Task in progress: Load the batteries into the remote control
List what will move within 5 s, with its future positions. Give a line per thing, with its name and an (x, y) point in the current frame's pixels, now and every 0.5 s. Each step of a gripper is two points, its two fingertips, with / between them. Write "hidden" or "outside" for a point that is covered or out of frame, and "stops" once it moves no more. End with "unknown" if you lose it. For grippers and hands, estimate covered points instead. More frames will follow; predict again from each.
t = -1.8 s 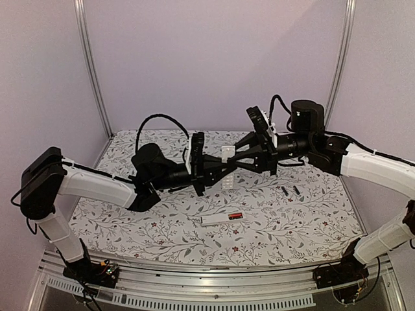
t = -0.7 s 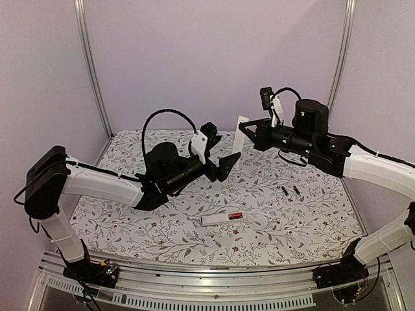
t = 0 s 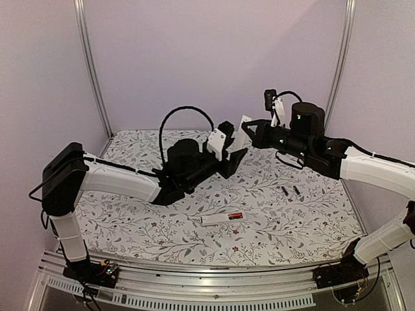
white battery cover: (241, 137) (240, 140) (239, 143) (238, 146) (239, 148) (238, 149) (232, 159) (226, 169) (222, 168) (218, 166) (210, 163)
robot's left gripper: (233, 140)/(246, 150) (237, 144)/(244, 149) (235, 151)/(240, 158) (241, 157)/(243, 166) (241, 158)/(244, 168) (240, 152)/(245, 173) (207, 156)/(219, 178) (197, 152)/(210, 161) (201, 158)/(206, 159) (200, 161)/(200, 161) (188, 153)/(188, 153)
robot's right gripper: (243, 126)/(243, 126) (241, 126)/(245, 126) (244, 135)/(250, 117) (246, 164)/(240, 137) (239, 162)/(233, 143) (235, 155)/(232, 145) (232, 144)/(233, 137) (217, 171)/(219, 163) (209, 175)/(210, 167) (206, 175)/(210, 158) (212, 175)/(217, 151)

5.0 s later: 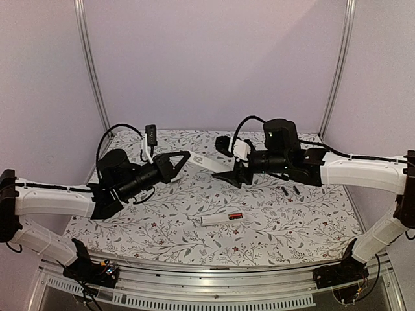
white battery cover: (210, 163) (208, 161) (206, 159) (206, 158) (220, 193) (221, 205) (221, 212) (222, 214) stops
robot's left gripper: (188, 154)/(188, 154) (185, 151)/(185, 150) (183, 150)/(183, 150) (175, 151)/(183, 150) (165, 163)/(175, 170) (185, 198)/(192, 215) (194, 212)/(198, 231) (199, 213)/(202, 229) (201, 211)/(204, 225) stops
robot's right gripper: (212, 177)/(217, 153) (203, 169)/(208, 151) (202, 162)/(205, 153) (204, 159)/(207, 151) (224, 197)/(223, 190) (223, 210)/(222, 204) (222, 215)/(221, 210) (222, 218)/(221, 212) stops

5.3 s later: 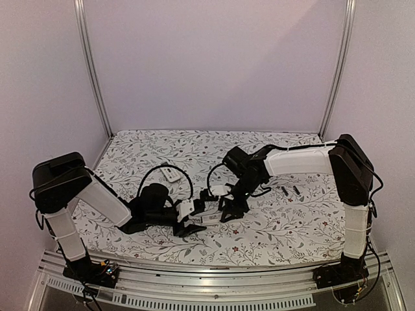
robot's left gripper: (203, 212)/(205, 228) (201, 210)/(204, 228) (204, 208)/(207, 224) (206, 209)/(208, 224) (207, 212)/(209, 225) (207, 212)/(209, 224) (207, 214)/(208, 225) (207, 213)/(208, 225) (207, 213)/(208, 224) (205, 207)/(207, 221) (184, 189)/(194, 205)
robot's right gripper: (222, 222)/(220, 211) (231, 178)/(237, 169) (244, 194)/(253, 193) (244, 204)/(250, 205) (245, 208)/(249, 208) (244, 211)/(247, 211) (244, 211)/(246, 211) (244, 211)/(247, 211) (242, 211)/(246, 211) (236, 199)/(244, 195) (219, 200)/(222, 186)

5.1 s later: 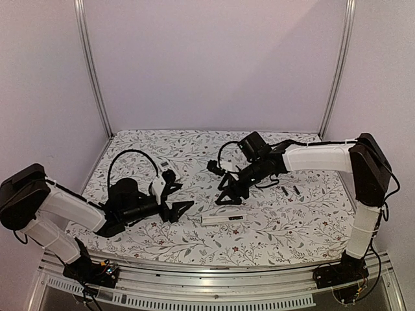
robot's left gripper: (182, 186)/(193, 202) (178, 181)/(191, 196) (177, 182)/(191, 197) (174, 180)/(188, 195) (172, 179)/(187, 193) (172, 179)/(187, 193) (186, 195)/(195, 214) (201, 197)/(204, 219) (213, 203)/(213, 224) (215, 211)/(214, 229) (216, 213)/(215, 226)
robot's right gripper: (217, 204)/(219, 190) (218, 224)/(218, 211) (217, 225)/(218, 214) (216, 225)/(217, 217) (216, 224)/(216, 218) (218, 224)/(218, 217) (217, 225)/(218, 214) (226, 194)/(229, 182) (252, 192)/(260, 192) (247, 214)/(253, 215) (245, 216)/(252, 216)

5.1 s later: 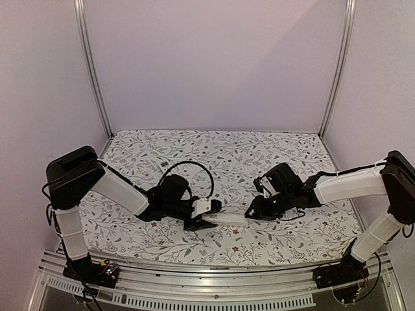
robot's left gripper: (215, 213)/(215, 226) (215, 213)/(215, 224) (215, 214)/(215, 223) (215, 212)/(215, 225) (213, 203)/(215, 222) (200, 201)/(204, 209) (195, 213)/(200, 218) (198, 212)/(201, 218) (201, 212)/(204, 217) stops

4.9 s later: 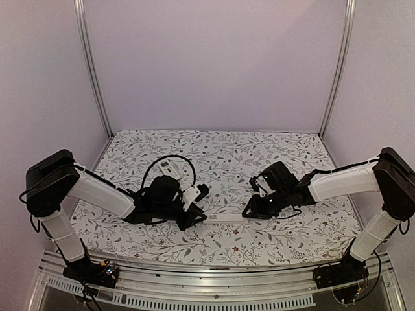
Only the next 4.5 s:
robot's left gripper: (203, 213)/(206, 218) (204, 214)/(207, 218) (204, 213)/(207, 218) (200, 203)/(206, 220) (210, 207)/(212, 225) (212, 212)/(213, 225) (212, 215)/(213, 224) stops
robot's right gripper: (243, 215)/(248, 216) (242, 216)/(247, 216) (240, 216)/(245, 216) (239, 215)/(244, 215) (238, 214)/(243, 214) (237, 214)/(242, 214) (235, 211)/(240, 211) (235, 212)/(241, 212) (240, 204)/(246, 204) (249, 210)/(249, 210)

